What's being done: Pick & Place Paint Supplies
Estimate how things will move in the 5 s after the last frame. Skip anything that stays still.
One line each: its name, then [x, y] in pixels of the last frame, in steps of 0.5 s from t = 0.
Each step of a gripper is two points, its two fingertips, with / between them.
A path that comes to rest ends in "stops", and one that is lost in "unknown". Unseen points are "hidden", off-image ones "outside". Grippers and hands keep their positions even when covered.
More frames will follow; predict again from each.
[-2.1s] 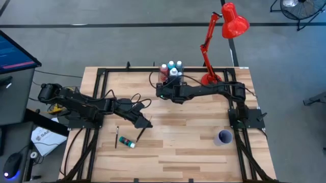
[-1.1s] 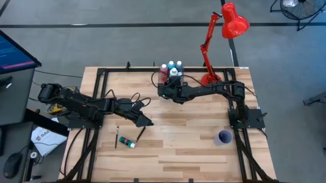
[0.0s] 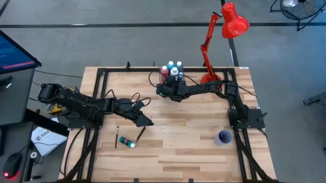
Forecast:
robot's left gripper: [151, 122]/[154, 124] [152, 122]/[154, 124] [152, 121]/[154, 124] [152, 122]/[154, 124] [152, 122]/[154, 124] [152, 121]/[154, 124] [152, 121]/[154, 124] [152, 121]/[154, 124] [152, 121]/[154, 124] [152, 121]/[154, 123] [150, 127]/[151, 131]
robot's right gripper: [167, 81]/[171, 80] [166, 81]/[171, 81] [164, 82]/[172, 81] [163, 84]/[171, 83] [162, 86]/[170, 85] [162, 86]/[170, 85] [162, 87]/[170, 85] [164, 82]/[172, 80] [163, 87]/[171, 82] [160, 105]/[166, 99] [161, 122]/[164, 113]

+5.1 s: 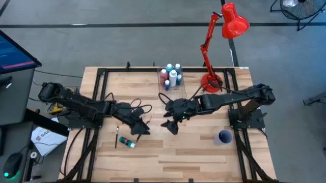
robot's left gripper: [149, 130]/[150, 134] [153, 129]/[149, 131] [141, 132]/[132, 134] [139, 132]/[139, 136] [139, 135]/[141, 139] [137, 141]/[140, 145] stops
robot's right gripper: [161, 124]/[164, 116] [155, 121]/[156, 114] [163, 126]/[163, 119] [164, 124]/[162, 115] [155, 126]/[152, 116] [150, 127]/[146, 119] [152, 121]/[148, 113] [153, 121]/[149, 114] [153, 119]/[148, 111] [150, 119]/[146, 111] [150, 122]/[146, 114]

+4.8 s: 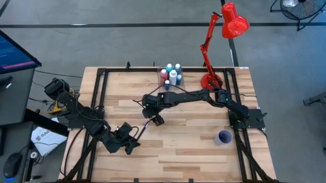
silver-tipped paintbrush: [143, 131] [143, 131] [143, 131] [143, 131] [143, 131] [143, 131] [144, 132] [148, 133] [152, 137] [155, 141] [156, 141]
robot's left gripper: [137, 142]/[140, 145] [137, 142]/[140, 145] [137, 142]/[140, 146] [138, 142]/[140, 145] [138, 141]/[141, 144] [141, 134]/[144, 136] [142, 132]/[145, 134] [144, 131]/[147, 133] [146, 135]/[149, 137] [144, 131]/[146, 134] [142, 133]/[145, 136]
robot's right gripper: [150, 120]/[146, 112] [153, 124]/[149, 117] [150, 120]/[146, 112] [151, 120]/[147, 112] [155, 130]/[152, 121] [154, 124]/[151, 115] [154, 124]/[150, 116] [154, 124]/[151, 115] [160, 125]/[156, 117] [153, 125]/[149, 117] [155, 126]/[151, 118]

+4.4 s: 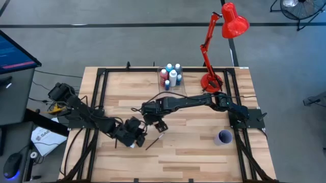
robot's left gripper: [145, 131]/[148, 134] [142, 133]/[145, 136] [142, 134]/[145, 137] [141, 136]/[144, 139] [141, 136]/[144, 139] [141, 137]/[144, 139] [141, 137]/[144, 139] [136, 134]/[138, 137] [137, 134]/[139, 137] [141, 132]/[143, 136] [139, 132]/[141, 135]
robot's right gripper: [155, 125]/[151, 117] [155, 126]/[152, 119] [148, 121]/[145, 113] [152, 121]/[149, 113] [155, 125]/[152, 118] [154, 123]/[153, 121] [156, 124]/[155, 124] [161, 127]/[161, 127] [160, 130]/[160, 130] [157, 128]/[157, 128] [157, 129]/[157, 129]

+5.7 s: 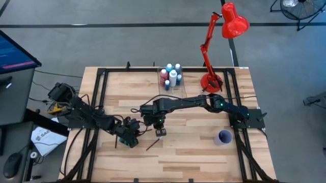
orange-tipped paintbrush: [140, 133] [140, 134] [140, 135] [140, 135] [142, 133] [145, 130] [147, 126] [146, 122] [143, 112] [145, 105] [148, 101]
robot's left gripper: [140, 132]/[141, 135] [140, 136]/[140, 136] [139, 137]/[139, 137] [140, 137]/[140, 137] [144, 135]/[144, 135] [144, 134]/[145, 134] [145, 133]/[145, 133] [144, 128]/[144, 128] [142, 118]/[142, 118] [144, 112]/[144, 112] [149, 105]/[149, 105]
robot's right gripper: [156, 129]/[156, 129] [155, 129]/[155, 129] [156, 130]/[155, 128] [153, 122]/[152, 117] [146, 108]/[145, 104] [156, 114]/[155, 111] [159, 108]/[159, 105] [155, 116]/[155, 113] [154, 108]/[154, 105] [154, 98]/[155, 96] [152, 91]/[154, 90]

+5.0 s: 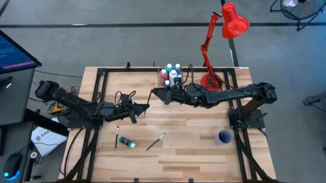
orange-tipped paintbrush: [148, 101] [149, 101] [149, 101] [150, 102] [155, 104] [170, 104] [189, 114] [208, 122] [219, 122] [225, 123] [229, 127]
robot's left gripper: [149, 105]/[149, 105] [150, 107]/[150, 107] [150, 107]/[150, 107] [150, 109]/[150, 110] [148, 109]/[148, 111] [147, 106]/[147, 108] [148, 106]/[148, 109] [151, 108]/[152, 109] [157, 107]/[157, 108] stops
robot's right gripper: [152, 91]/[154, 90] [148, 92]/[151, 90] [148, 91]/[150, 90] [149, 93]/[149, 93] [153, 93]/[154, 93] [169, 94]/[169, 93] [185, 105]/[185, 105] [207, 114]/[207, 114] [218, 114]/[218, 114] [224, 119]/[224, 118] [226, 123]/[226, 122]

